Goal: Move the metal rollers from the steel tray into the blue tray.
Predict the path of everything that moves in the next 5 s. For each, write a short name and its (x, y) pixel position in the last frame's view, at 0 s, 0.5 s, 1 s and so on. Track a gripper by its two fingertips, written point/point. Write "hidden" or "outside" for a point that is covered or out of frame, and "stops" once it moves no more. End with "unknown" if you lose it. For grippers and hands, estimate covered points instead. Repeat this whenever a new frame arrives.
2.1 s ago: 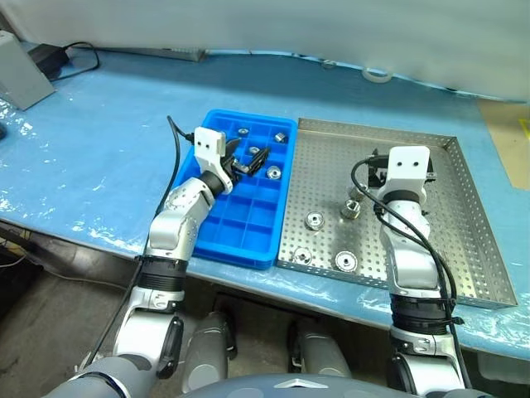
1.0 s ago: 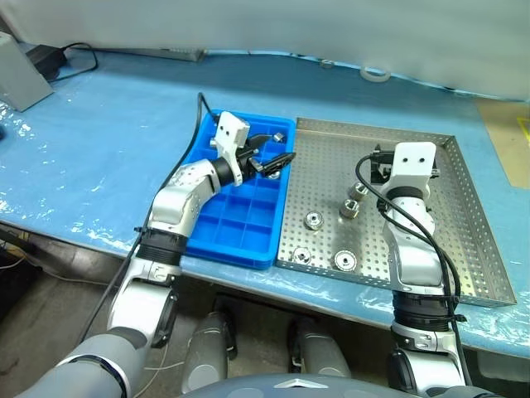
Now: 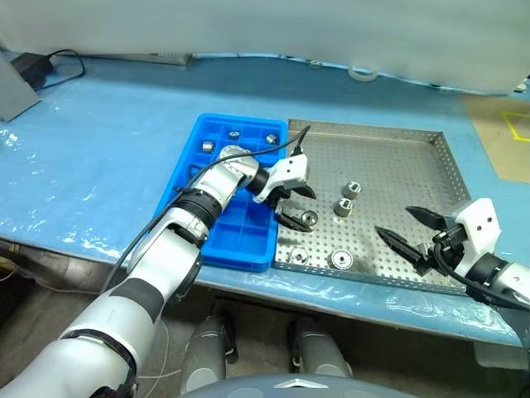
metal roller: (309, 219) (306, 220) (299, 217) (297, 215) (296, 214) (273, 191) (225, 185) (189, 179) (198, 171) (203, 175) hidden
metal roller: (344, 207) (340, 207) (331, 205) (329, 203) (329, 202) (331, 202) hidden hidden hidden hidden (354, 211)
metal roller: (341, 260) (339, 260) (331, 256) (329, 255) (329, 254) (336, 258) (348, 262) (357, 265) (355, 265) (356, 265) (350, 263)
metal roller: (352, 190) (349, 190) (339, 187) (336, 186) (335, 185) (338, 184) hidden hidden hidden hidden (364, 193)
metal roller: (299, 256) (297, 257) (290, 256) (289, 255) (288, 254) (293, 257) (304, 257) (313, 258) (312, 257) (312, 258) (307, 257)
blue compartment tray: (227, 190) (220, 192) (211, 193) (208, 193) (207, 192) (206, 190) (223, 187) (237, 184) (235, 184) (236, 184) (228, 186)
left gripper: (316, 197)/(312, 231) (320, 200)/(320, 231) (310, 207)/(307, 240) (306, 208)/(304, 236) (303, 207)/(301, 226) (279, 183)/(281, 199) (228, 176)/(237, 189) (189, 169)/(203, 180) (196, 158)/(210, 171) (205, 154)/(226, 169) (287, 149)/(302, 170)
right gripper: (405, 208)/(374, 226) (381, 216)/(351, 235) (388, 213)/(356, 229) (384, 211)/(353, 228) (381, 210)/(349, 226) (355, 197)/(329, 217) (323, 181)/(302, 206) (297, 169)/(281, 197) (298, 173)/(284, 201) (306, 171)/(288, 197) (359, 166)/(335, 189)

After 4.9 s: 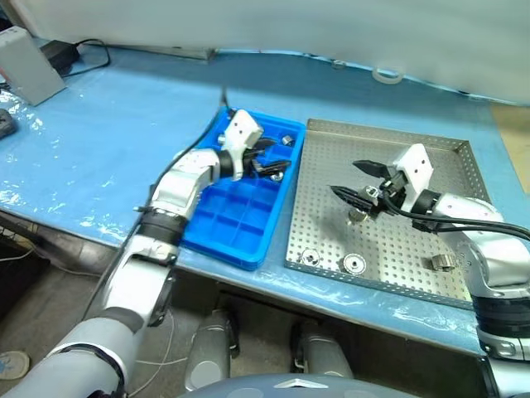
metal roller: hidden (181, 182) (180, 183) (174, 185) (171, 187) (171, 187) hidden hidden hidden hidden hidden
metal roller: (358, 213) (340, 204) (340, 205) (333, 203) (330, 201) (329, 201) (312, 188) (284, 167) (255, 147) (220, 166) (192, 183)
metal roller: (354, 265) (338, 255) (338, 256) (333, 254) (331, 253) (330, 253) (331, 253) (333, 254) (335, 255) (345, 260) (351, 263)
metal roller: (369, 195) (348, 187) (347, 187) (341, 184) (338, 184) (337, 184) (338, 184) (341, 185) (343, 185) hidden hidden
metal roller: (310, 258) (296, 254) (296, 254) (291, 253) (290, 253) (289, 253) (290, 253) (291, 253) (292, 254) (301, 256) (308, 257)
blue compartment tray: (233, 185) (210, 188) (209, 188) (203, 190) (200, 190) (200, 190) (201, 190) (203, 190) (205, 190) (218, 188) (228, 186)
left gripper: (276, 142)/(291, 163) (331, 178)/(345, 201) (341, 192)/(348, 217) (334, 189)/(339, 212) (331, 189)/(336, 210) (330, 190)/(335, 208) (311, 179)/(318, 194) (281, 161)/(289, 174) (250, 143)/(261, 154) (213, 163)/(227, 174) (185, 180)/(200, 191)
right gripper: (352, 163)/(330, 187) (387, 178)/(356, 197) (395, 182)/(361, 199) (393, 190)/(360, 207) (390, 194)/(358, 210) (389, 195)/(356, 211) (379, 190)/(347, 208) (365, 181)/(335, 201) (351, 172)/(324, 193) (330, 165)/(308, 189) (318, 164)/(300, 190)

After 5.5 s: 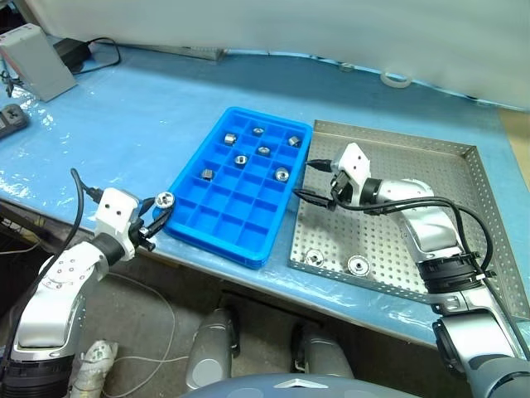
metal roller: (208, 174) (209, 174) (208, 174) (205, 175) (190, 178) (171, 187) (168, 189) (154, 195) (146, 200) (144, 203) (142, 204)
metal roller: (165, 201) (178, 203) (186, 211) (182, 213) (171, 218) (152, 227) (151, 231) (138, 240) (131, 247) (129, 249) (128, 251)
metal roller: (358, 266) (359, 266) (359, 266) (356, 265) (345, 258) (330, 251) (327, 250) (317, 246) (312, 244) stops
metal roller: hidden hidden hidden (369, 197) (357, 189) (336, 183) (334, 182) (320, 178) (311, 177) stops
metal roller: (314, 258) (316, 258) (315, 258) (312, 257) (302, 254) (288, 251) (287, 252) (278, 250) (274, 250) stops
blue compartment tray: (238, 185) (240, 184) (240, 184) (235, 185) (220, 187) (200, 191) (196, 192) (182, 197) (174, 199) (171, 201) (170, 201)
left gripper: (157, 198)/(173, 208) (164, 193)/(185, 206) (185, 177)/(211, 197) (241, 157)/(261, 181) (307, 158)/(325, 181) (342, 175)/(344, 206) (345, 217)/(340, 250) (336, 222)/(328, 254) (326, 209)/(320, 241) (320, 219)/(313, 249) (318, 227)/(306, 254)
right gripper: (306, 163)/(292, 191) (305, 165)/(292, 193) (318, 163)/(303, 191) (351, 163)/(331, 188) (390, 179)/(361, 201) (418, 205)/(382, 221) (428, 216)/(391, 232) (433, 221)/(394, 236) stops

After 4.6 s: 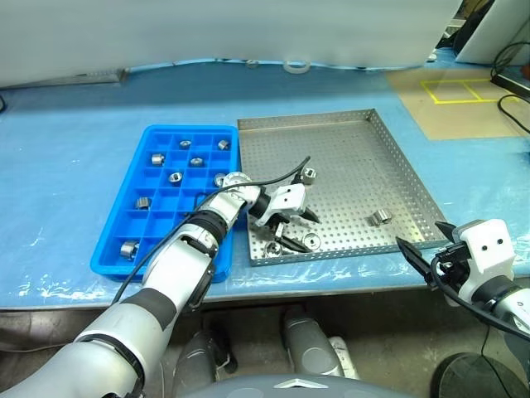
metal roller: (143, 203) (143, 204) (142, 205) hidden hidden hidden (224, 172) (218, 171) (218, 171) (219, 170) hidden
metal roller: (129, 250) (129, 251) (128, 252) hidden hidden hidden (202, 208) (195, 206) hidden (196, 205) hidden
metal roller: (311, 242) (311, 243) (313, 242) (301, 217) (278, 177) (243, 152) (207, 166) (214, 186) (221, 189) (230, 194) hidden
metal roller: (308, 176) (308, 176) (307, 176) (310, 176) (315, 176) (333, 180) hidden hidden hidden (384, 197) (382, 197)
metal roller: (272, 250) (273, 251) (274, 252) (276, 251) (280, 251) (299, 254) (331, 263) (325, 260) (324, 257) stops
blue compartment tray: (171, 201) (170, 201) (169, 202) (171, 201) (177, 198) (207, 191) (254, 185) (248, 183) stops
left gripper: (320, 222)/(311, 252) (319, 227)/(307, 254) (326, 232)/(318, 252) (314, 208)/(312, 225) (289, 165)/(292, 183) (248, 138)/(259, 155) (208, 154)/(222, 167) (213, 174)/(226, 187) (220, 175)/(234, 189) (232, 145)/(253, 164) (259, 154)/(276, 174)
right gripper: (435, 222)/(396, 237) (434, 222)/(395, 237) (430, 223)/(391, 238) (407, 207)/(373, 225) (373, 180)/(345, 203) (322, 161)/(303, 189) (284, 158)/(273, 188) (291, 163)/(279, 192) (293, 163)/(281, 192) (311, 143)/(295, 168) (358, 150)/(333, 167)

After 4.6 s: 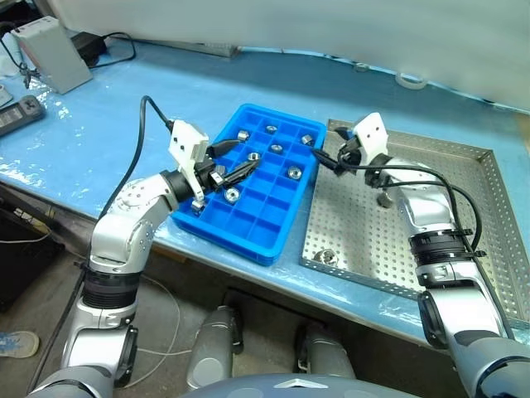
metal roller: (219, 170) hidden hidden hidden hidden hidden (215, 169) (207, 172) (197, 175) stops
metal roller: (386, 198) (381, 197) (379, 197) (379, 197) (354, 194) (311, 189) (267, 184) (253, 182) (243, 184) stops
metal roller: (326, 257) (322, 255) (320, 255) (320, 255) (319, 255) (320, 256) (322, 257) (315, 254) (308, 252) (306, 251) (303, 250)
blue compartment tray: (249, 182) (245, 182) (242, 183) (242, 183) (241, 183) (243, 182) (245, 182) (237, 182) (227, 184) stops
left gripper: (240, 141)/(260, 161) (263, 158)/(280, 177) (272, 164)/(287, 184) (272, 164)/(287, 183) (258, 160)/(273, 179) (233, 157)/(251, 173) (208, 154)/(229, 168) (241, 159)/(258, 174) (268, 165)/(283, 182) (268, 169)/(283, 187) (257, 170)/(272, 188)
right gripper: (334, 129)/(311, 149) (364, 155)/(339, 172) (377, 172)/(354, 186) (379, 184)/(361, 196) (355, 183)/(340, 195) (311, 171)/(299, 188) (268, 160)/(257, 181) (306, 184)/(298, 210) (336, 225)/(331, 254) (327, 221)/(322, 250) (308, 208)/(308, 237)

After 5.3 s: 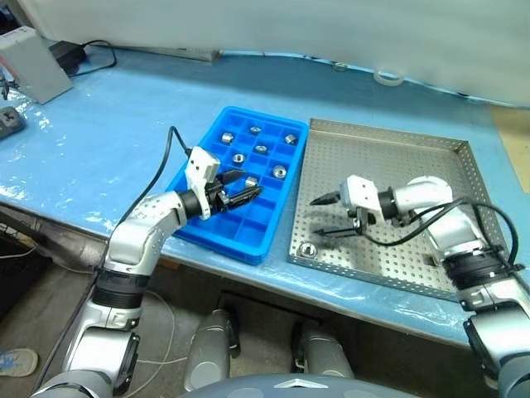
metal roller: (251, 182) (257, 182) stops
metal roller: (307, 250) (308, 251) (309, 251) (310, 252) (312, 252) (311, 249) (320, 239) (299, 229) (262, 221) (235, 226) (233, 228)
blue compartment tray: (234, 183) (240, 182) (241, 182) (241, 183) (242, 183) (241, 183) (240, 183) (242, 182) stops
left gripper: (246, 172)/(263, 188) (243, 177)/(260, 193) (243, 177)/(260, 193) (244, 177)/(261, 193) (246, 177)/(263, 194) (247, 177)/(264, 194) (241, 171)/(258, 187) (212, 167)/(231, 183) (189, 172)/(210, 186) (190, 172)/(211, 185) (230, 159)/(247, 174)
right gripper: (310, 204)/(313, 232) (301, 223)/(310, 255) (295, 225)/(301, 253) (301, 230)/(305, 254) (307, 235)/(309, 255) (312, 236)/(311, 249) (321, 227)/(319, 238) (301, 217)/(300, 229) (264, 209)/(265, 222) (256, 191)/(256, 213) (311, 162)/(307, 185)

